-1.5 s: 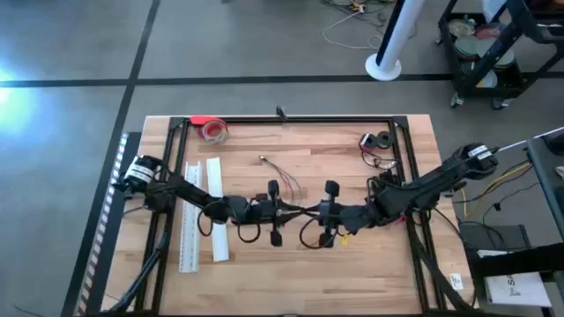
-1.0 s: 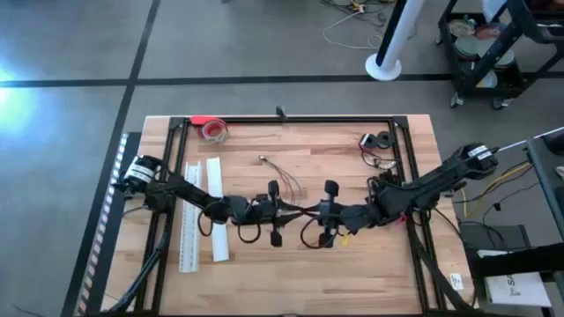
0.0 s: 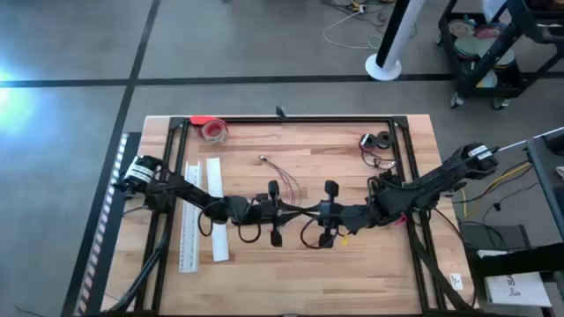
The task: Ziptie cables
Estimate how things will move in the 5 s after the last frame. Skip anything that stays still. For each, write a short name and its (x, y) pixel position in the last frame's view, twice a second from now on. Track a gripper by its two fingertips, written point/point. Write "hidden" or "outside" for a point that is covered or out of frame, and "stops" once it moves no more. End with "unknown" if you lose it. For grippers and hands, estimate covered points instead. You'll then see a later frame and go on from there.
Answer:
multicolored wire bundle: (285, 189) (285, 189) (285, 189) (285, 189) (285, 189) (285, 189) (285, 189) (288, 192) (306, 172) (337, 148) (342, 166)
black zip tie: (331, 221) (332, 222) (333, 224) (319, 232) (307, 244) (301, 254) (301, 255) (300, 255) (303, 251) (310, 240) (311, 236)
left gripper: (304, 210)/(304, 213) (304, 212)/(304, 214) (305, 214)/(305, 216) (292, 219)/(292, 222) (280, 228)/(279, 231) (273, 236)/(272, 239) (272, 237)/(272, 239) (272, 236)/(271, 239) (276, 231)/(276, 233) (285, 221)/(285, 224) (286, 217)/(285, 219)
right gripper: (305, 210)/(305, 213) (306, 210)/(306, 217) (308, 210)/(308, 221) (306, 200)/(303, 209) (298, 187)/(293, 194) (284, 170)/(278, 179) (280, 171)/(277, 175) (281, 170)/(280, 172) (308, 153)/(308, 155) (338, 136)/(337, 138) (339, 153)/(339, 156)

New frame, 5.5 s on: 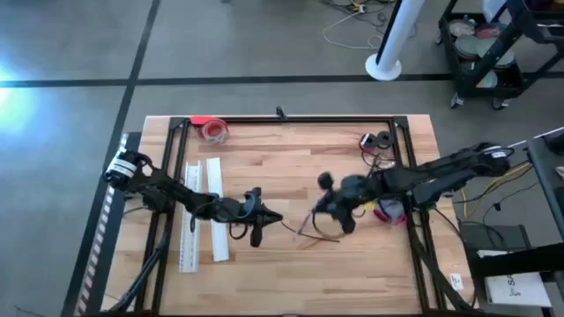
multicolored wire bundle: (318, 213) (304, 239) (306, 238) (311, 239) (312, 237) (314, 236) (314, 236) (314, 236) (314, 238) stops
black zip tie: (309, 235) (309, 237) (307, 249) (307, 250) (307, 250) (307, 250) (307, 250) (307, 250) (304, 252) stops
left gripper: (283, 216)/(283, 218) (283, 217)/(283, 220) (282, 226)/(281, 229) stops
right gripper: (311, 210)/(312, 212) (299, 246)/(300, 247) (293, 235)/(297, 244) (318, 234)/(324, 244) (322, 237)/(328, 246) (325, 239)/(332, 247) (328, 231)/(335, 238) (329, 233)/(333, 237) (326, 238)/(329, 240) (323, 245)/(325, 247) (317, 254)/(321, 258)

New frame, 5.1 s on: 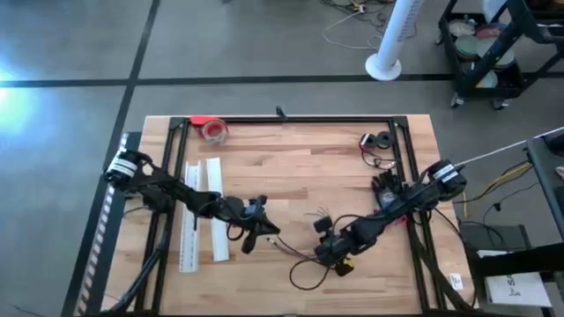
black zip tie: (303, 255) (304, 256) (304, 256) (309, 259) (312, 261) (314, 263) (316, 264) (314, 265) (311, 265) stops
left gripper: (280, 230)/(279, 232) (280, 230)/(279, 232) (282, 229)/(281, 232) (288, 230)/(287, 232) (293, 230)/(292, 232) (296, 229)/(295, 232) (299, 229)/(298, 232) (301, 229)/(300, 232) (301, 230)/(300, 233) (301, 234)/(300, 236) (300, 244)/(299, 246)
right gripper: (316, 255)/(321, 261) (316, 255)/(322, 265) (319, 259)/(325, 269) (328, 271)/(335, 281) (333, 277)/(339, 288) (334, 280)/(339, 292) (335, 283)/(339, 295) (325, 280)/(329, 289) (313, 274)/(316, 278) (311, 277)/(313, 279) (313, 280)/(315, 283)

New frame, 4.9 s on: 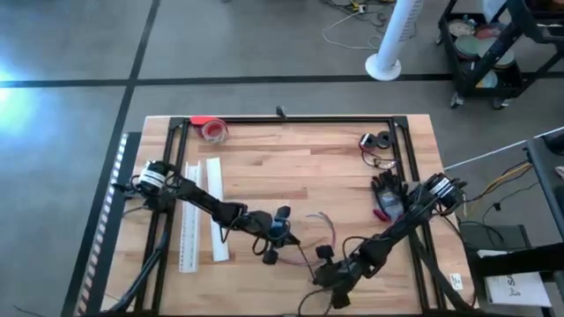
left gripper: (300, 242)/(300, 244) (298, 250)/(296, 252) (298, 254)/(296, 256) (302, 253)/(300, 254) (302, 256)/(300, 258) stops
right gripper: (312, 281)/(314, 284) (315, 277)/(317, 278) (316, 274)/(319, 275) (317, 272)/(320, 274) (321, 275)/(323, 276) (319, 275)/(322, 276) (319, 275)/(321, 276) (316, 273)/(319, 275) (320, 276)/(322, 278) stops

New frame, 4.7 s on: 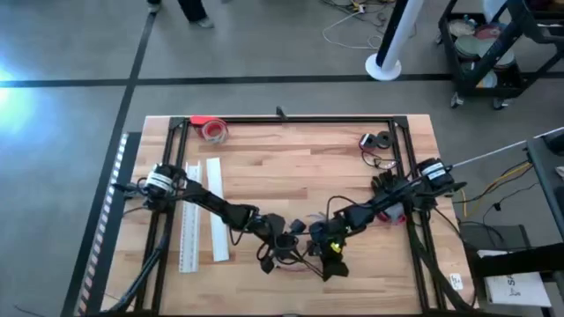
black zip tie: (311, 266) (311, 266) (310, 265) (309, 264) (308, 262) (308, 260) (309, 257) stops
left gripper: (301, 258)/(300, 260) (301, 258)/(300, 260) (301, 258)/(300, 260) (301, 258)/(300, 259) (301, 257)/(300, 259) (303, 254)/(301, 256) (304, 251)/(303, 254) (306, 248)/(304, 251) stops
right gripper: (323, 278)/(325, 280) (321, 277)/(324, 279) (320, 276)/(323, 278) (317, 273)/(319, 275) (313, 269)/(316, 271) (311, 264)/(313, 266) (309, 259)/(311, 261) (307, 254)/(308, 256) (305, 252)/(306, 255) stops

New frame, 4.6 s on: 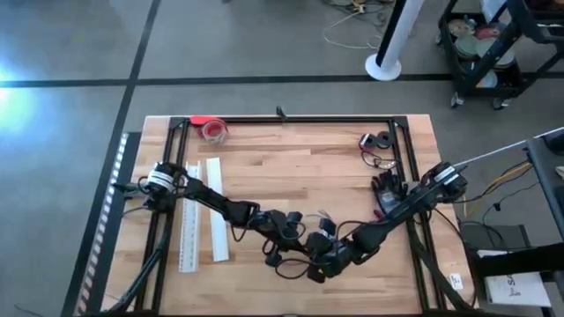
black zip tie: (309, 255) (309, 253) (308, 252) (308, 250) (308, 250) (308, 250) (309, 249) (309, 249) (313, 242) (316, 231) (317, 223)
left gripper: (306, 249)/(304, 252) (306, 246)/(303, 251) (306, 244)/(302, 251) (307, 241)/(301, 250) (307, 242)/(301, 250) (307, 244)/(302, 251) (310, 245)/(306, 251) (310, 246)/(308, 248) (313, 239)/(312, 241) (315, 228)/(314, 231) (314, 221)/(313, 224)
right gripper: (304, 251)/(305, 254) (305, 250)/(306, 252) (305, 248)/(306, 251) (306, 247)/(307, 250) (306, 247)/(307, 250) (306, 247)/(307, 250) (307, 245)/(307, 248) (307, 245)/(308, 247) (311, 239)/(312, 241) (315, 229)/(316, 231) (317, 220)/(318, 223)

